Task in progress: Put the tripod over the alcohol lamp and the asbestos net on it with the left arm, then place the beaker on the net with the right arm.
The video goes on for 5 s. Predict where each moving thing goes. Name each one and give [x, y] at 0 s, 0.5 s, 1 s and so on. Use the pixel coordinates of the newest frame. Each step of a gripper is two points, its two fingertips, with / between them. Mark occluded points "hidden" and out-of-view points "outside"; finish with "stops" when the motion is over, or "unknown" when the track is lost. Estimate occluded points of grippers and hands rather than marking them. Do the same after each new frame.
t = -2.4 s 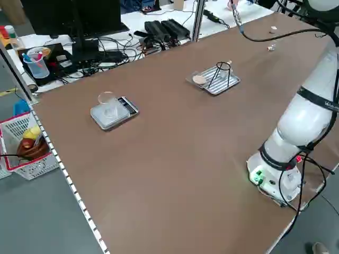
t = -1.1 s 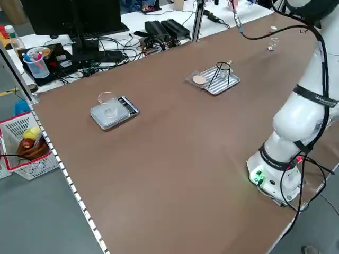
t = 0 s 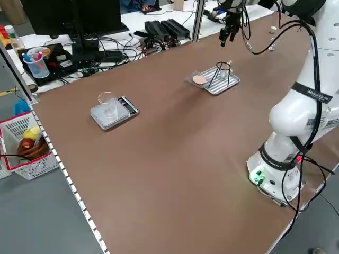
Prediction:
glass alcohol lamp: [225, 71] [225, 71] [225, 71] [225, 71] [225, 71] [225, 71] [225, 71] [225, 71] [231, 65] [239, 57] [246, 52]
robot's left gripper: [230, 41]/[222, 46] [232, 49]/[225, 53] [232, 55]/[226, 59] [231, 60]/[226, 63] [230, 62]/[225, 65] [229, 65]/[225, 67] [228, 65]/[225, 67] [228, 65]/[225, 67] [227, 59]/[224, 60] [232, 47]/[230, 49] [250, 47]/[249, 48]
robot's right gripper: outside outside outside outside outside [288, 6]/[299, 8] [286, 21]/[296, 24] [279, 29]/[288, 34] [274, 33]/[282, 39] [273, 35]/[281, 40] [272, 38]/[281, 43]

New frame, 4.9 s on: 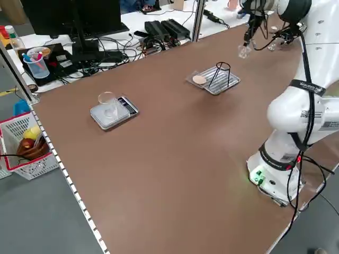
glass alcohol lamp: [245, 50] [252, 59] [259, 67] stops
robot's left gripper: [246, 44]/[244, 46] [262, 55]/[261, 56] [261, 61]/[259, 62] [260, 62]/[259, 63] [261, 59]/[259, 62] [257, 38]/[253, 42] [231, 37]/[227, 41] [226, 49]/[222, 53] [221, 62]/[217, 67] [222, 68]/[218, 72] [221, 70]/[218, 74]

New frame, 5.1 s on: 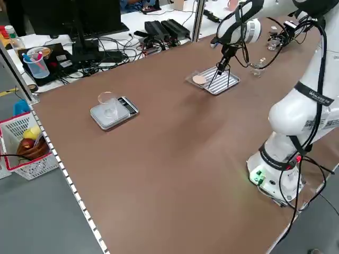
black metal tripod: [221, 74] [221, 74] [220, 74] [226, 67] [234, 56] [244, 47] [258, 47] [260, 52] [262, 57] [262, 61] [262, 61]
robot's left gripper: [221, 71]/[218, 74] [219, 72]/[219, 73] [219, 71]/[219, 72] [219, 67]/[219, 67] [226, 53]/[226, 53] [244, 44]/[243, 45] [259, 44]/[259, 45] [266, 51]/[265, 51] [263, 57]/[262, 58] [260, 59]/[260, 59] [260, 58]/[260, 59]

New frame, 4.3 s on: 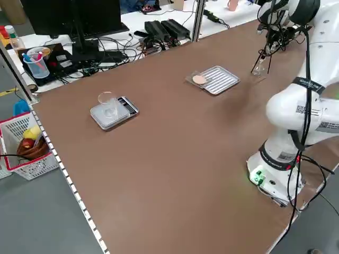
robot's left gripper: [261, 58]/[261, 59] [260, 59]/[260, 60] [260, 59]/[260, 60] [260, 60]/[259, 60] [259, 60]/[259, 61] [260, 59]/[258, 62] [260, 59]/[258, 61] [259, 57]/[258, 61] [259, 54]/[257, 58] [250, 41]/[248, 45] [217, 39]/[213, 42]

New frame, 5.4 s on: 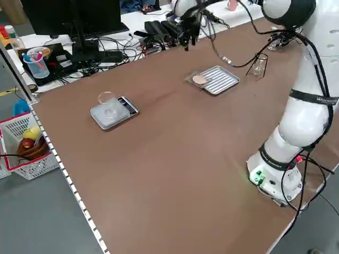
asbestos net with beige centre: [199, 79] [199, 79] [199, 79] [199, 79] [199, 79] [199, 79] [199, 79] [200, 79] [200, 79] [200, 79] [200, 66]
robot's left gripper: [193, 44]/[187, 49] [188, 59]/[179, 64] [185, 67]/[177, 73] [186, 68]/[179, 74] [187, 71]/[181, 79] [187, 74]/[181, 81] [188, 75]/[183, 81] [189, 75]/[185, 81] [190, 74]/[186, 79] [188, 75]/[187, 78] [187, 75]/[187, 75]

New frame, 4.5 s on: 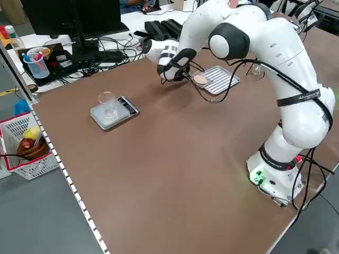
asbestos net with beige centre: [200, 79] [200, 66] [200, 53] [200, 42] hidden hidden hidden hidden hidden hidden hidden
robot's left gripper: [188, 75]/[187, 78] [187, 75]/[187, 75] [187, 63]/[186, 64] [196, 46]/[196, 46] [219, 30]/[219, 30] [234, 27]/[234, 28] [248, 41]/[248, 41] [260, 40]/[260, 41] [252, 48]/[252, 48] [254, 51]/[254, 51] [252, 51]/[252, 51]

